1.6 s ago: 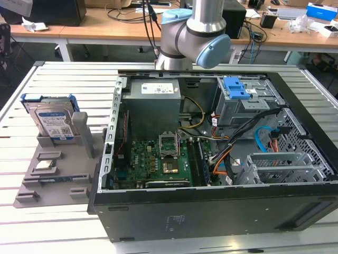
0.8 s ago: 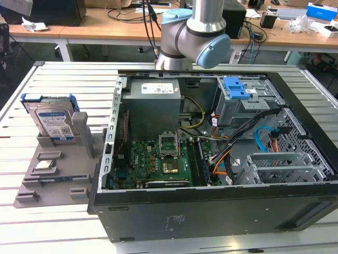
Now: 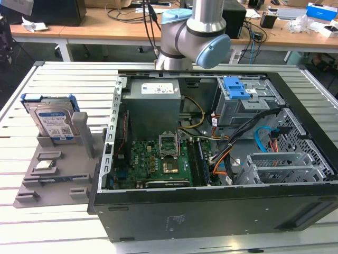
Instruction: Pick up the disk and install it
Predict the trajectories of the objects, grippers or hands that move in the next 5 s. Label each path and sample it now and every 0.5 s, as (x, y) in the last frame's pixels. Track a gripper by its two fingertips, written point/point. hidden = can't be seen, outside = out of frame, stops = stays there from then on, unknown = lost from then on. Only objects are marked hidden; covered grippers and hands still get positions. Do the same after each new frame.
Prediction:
black two-finger gripper: (1, 83)/(11, 71) (4, 81)/(15, 70) (7, 82)/(18, 71) (9, 84)/(21, 73) (11, 87)/(23, 75) (13, 90)/(25, 78) (14, 93)/(25, 80) (16, 96)/(27, 82) (17, 98)/(28, 85) (19, 101)/(29, 87) (23, 102)/(33, 89)

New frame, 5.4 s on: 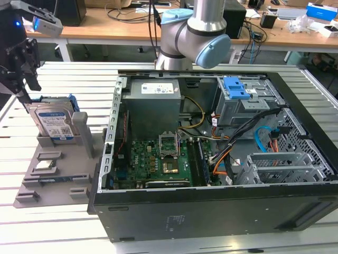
black two-finger gripper: (27, 103)/(37, 90) (32, 106)/(41, 94) (36, 109)/(45, 97) (40, 112)/(48, 100) (42, 114)/(50, 103) (44, 116)/(51, 105) (45, 118)/(52, 106) (46, 119)/(53, 108) (47, 119)/(52, 109) stops

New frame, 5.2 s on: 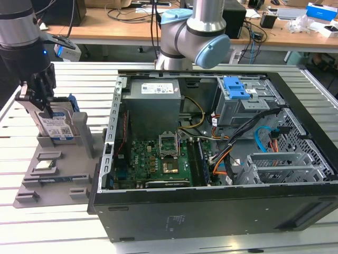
hard disk in blue caddy: (54, 121) (54, 120) (54, 119) (54, 118) (53, 116) (52, 114) (51, 112) (50, 110) (49, 107) (49, 104) (48, 101)
black two-finger gripper: (47, 118)/(51, 110) (47, 117)/(51, 109) (46, 116)/(50, 108) (46, 115)/(50, 107) (45, 113)/(49, 105) (44, 111)/(48, 103) (43, 109)/(47, 101) (42, 106)/(46, 98) (40, 103)/(45, 95) (39, 100)/(43, 92) (37, 96)/(42, 89)

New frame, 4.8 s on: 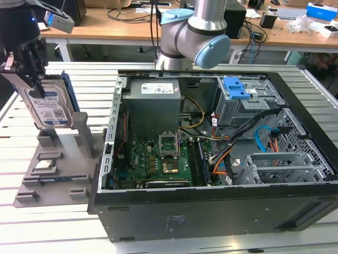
hard disk in blue caddy: (48, 103) (47, 100) (46, 97) (45, 94) (44, 91) (43, 87) (42, 85) (41, 82) (40, 79) (39, 75) (37, 71)
black two-finger gripper: (38, 98)/(42, 90) (36, 94)/(41, 86) (35, 92)/(40, 84) (34, 89)/(38, 81) (32, 85)/(37, 77) (30, 81)/(35, 74) (29, 78)/(34, 71) (28, 75)/(32, 67) (26, 71)/(31, 64) (24, 67)/(29, 60) (22, 63)/(27, 56)

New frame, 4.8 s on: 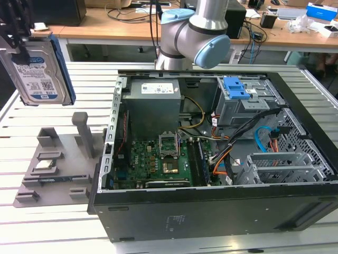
hard disk in blue caddy: (38, 72) (37, 69) (35, 65) (34, 61) (32, 56) (30, 51) (28, 45) (30, 43) (32, 42) (37, 41) (47, 41)
black two-finger gripper: (23, 65)/(28, 57) (21, 61)/(26, 53) (19, 56)/(25, 49) (17, 51)/(23, 44) (15, 46)/(20, 39) (11, 40)/(17, 33) (9, 34)/(15, 27) (10, 31)/(16, 25) (13, 29)/(19, 23) (19, 28)/(25, 22) (31, 28)/(36, 23)

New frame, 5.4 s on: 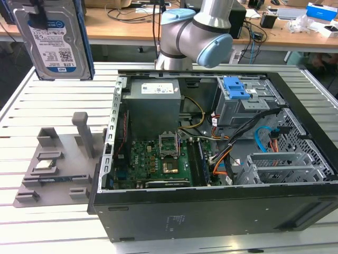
hard disk in blue caddy: (54, 41) (73, 42) (85, 42) (96, 42) (107, 42) (119, 43) (132, 43) (144, 43) (154, 43) (165, 43) (173, 43)
black two-finger gripper: (40, 29)/(45, 23) (62, 29)/(66, 23) (75, 29)/(78, 24) (87, 30)/(90, 24) (98, 30)/(101, 24) (112, 30)/(114, 25) (125, 31)/(127, 25) (137, 31)/(139, 25) (149, 31)/(149, 25) (160, 31)/(160, 26) (169, 32)/(169, 26)

